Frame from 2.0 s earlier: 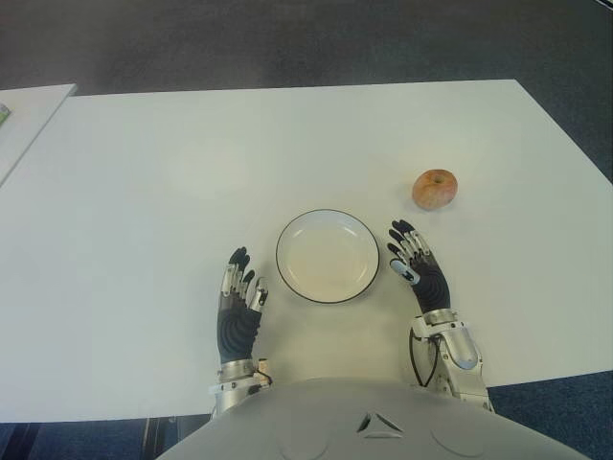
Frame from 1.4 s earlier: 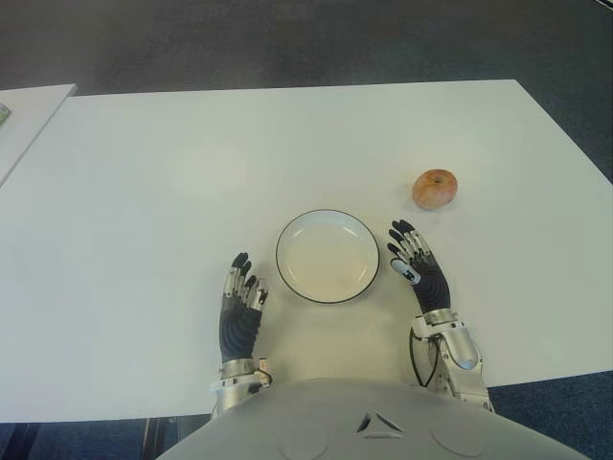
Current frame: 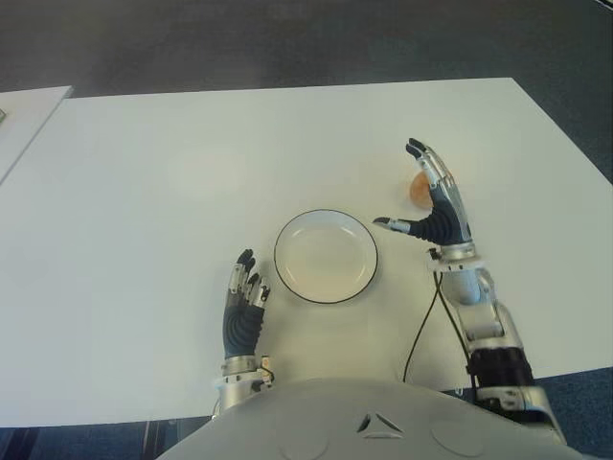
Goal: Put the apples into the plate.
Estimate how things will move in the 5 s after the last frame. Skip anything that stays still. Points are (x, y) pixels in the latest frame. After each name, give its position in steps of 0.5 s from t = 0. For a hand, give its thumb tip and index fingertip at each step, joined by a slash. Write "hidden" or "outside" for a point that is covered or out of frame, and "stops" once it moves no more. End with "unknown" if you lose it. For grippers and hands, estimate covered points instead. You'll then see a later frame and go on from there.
right robot hand: (374, 221)/(410, 140) (381, 202)/(412, 135) (389, 183)/(414, 130) (397, 169)/(417, 127) (403, 173)/(423, 133) (409, 178)/(428, 138) (412, 182)/(432, 144) (411, 187)/(431, 149) (407, 192)/(427, 154) (402, 195)/(422, 156) (398, 196)/(420, 157)

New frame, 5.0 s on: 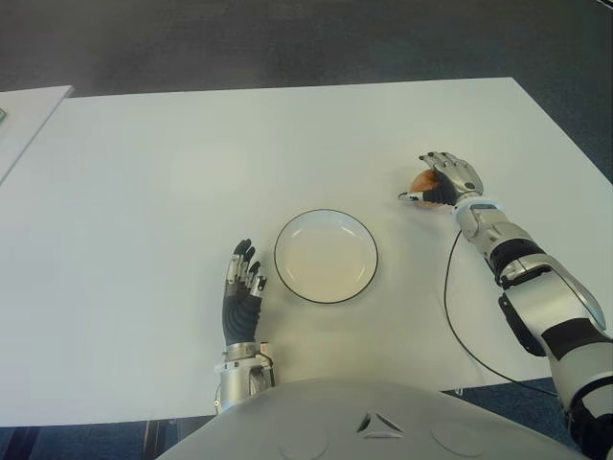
right robot hand: (398, 196)/(420, 157) (398, 196)/(420, 157) (398, 198)/(419, 157) (399, 201)/(418, 159) (400, 204)/(418, 169) (405, 206)/(420, 174) (405, 204)/(421, 175) (405, 204)/(421, 175) (405, 203)/(422, 175) (406, 201)/(422, 174) (404, 199)/(419, 171)

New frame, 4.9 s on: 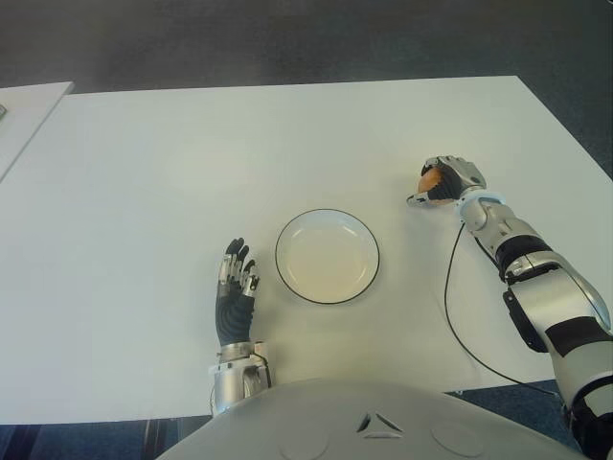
red apple: (440, 185) (422, 172) (405, 159) (376, 167) (352, 195) (337, 228) (329, 255) (329, 259) (329, 263) stops
right robot hand: (407, 200)/(422, 173) (392, 192)/(404, 160) (376, 184)/(385, 146) (350, 197)/(353, 155) (332, 229)/(326, 185) (324, 264)/(309, 221) (322, 293)/(300, 252) (324, 298)/(301, 257) (325, 302)/(302, 262) (325, 304)/(299, 260) (324, 305)/(288, 252)

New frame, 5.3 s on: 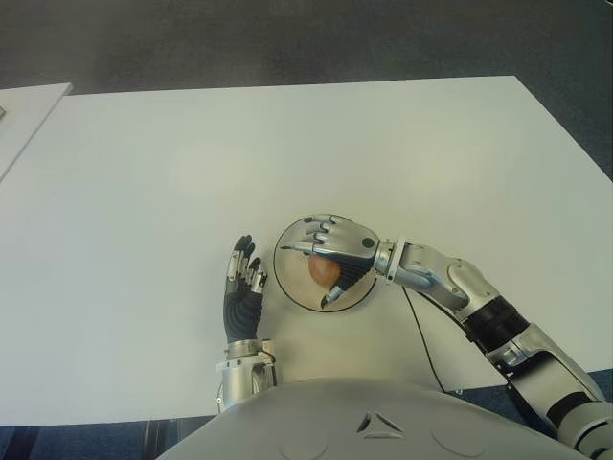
left robot hand: (263, 273)/(243, 237) (263, 272)/(242, 235) (262, 272)/(240, 235) (261, 271)/(239, 236) (260, 272)/(238, 236) (258, 273)/(237, 236) (248, 276)/(227, 240) (239, 277)/(216, 243) (236, 276)/(214, 242) (237, 272)/(215, 239) (243, 263)/(219, 231)
right robot hand: (323, 306)/(282, 247) (323, 306)/(282, 248) (318, 290)/(287, 230) (311, 270)/(295, 208) (323, 246)/(315, 190) (360, 216)/(354, 177) (386, 209)/(385, 181) (399, 218)/(401, 189) (402, 224)/(408, 192) (403, 229)/(411, 196) (406, 237)/(414, 203)

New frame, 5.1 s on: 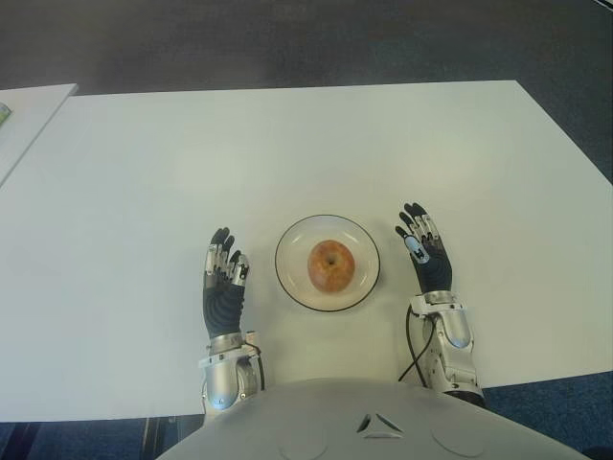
left robot hand: (244, 261)/(220, 229) (245, 264)/(225, 233) (247, 266)/(228, 236) (250, 268)/(230, 240) (254, 272)/(234, 245) (254, 274)/(236, 251) (259, 276)/(241, 247) (264, 278)/(246, 243) (263, 278)/(245, 242) (258, 275)/(242, 245) (254, 273)/(238, 250)
right robot hand: (406, 239)/(415, 204) (409, 247)/(416, 211) (405, 252)/(413, 214) (402, 254)/(411, 215) (400, 255)/(410, 215) (400, 255)/(410, 216) (401, 256)/(409, 217) (401, 258)/(409, 218) (402, 260)/(410, 220) (403, 263)/(412, 223) (404, 265)/(414, 225)

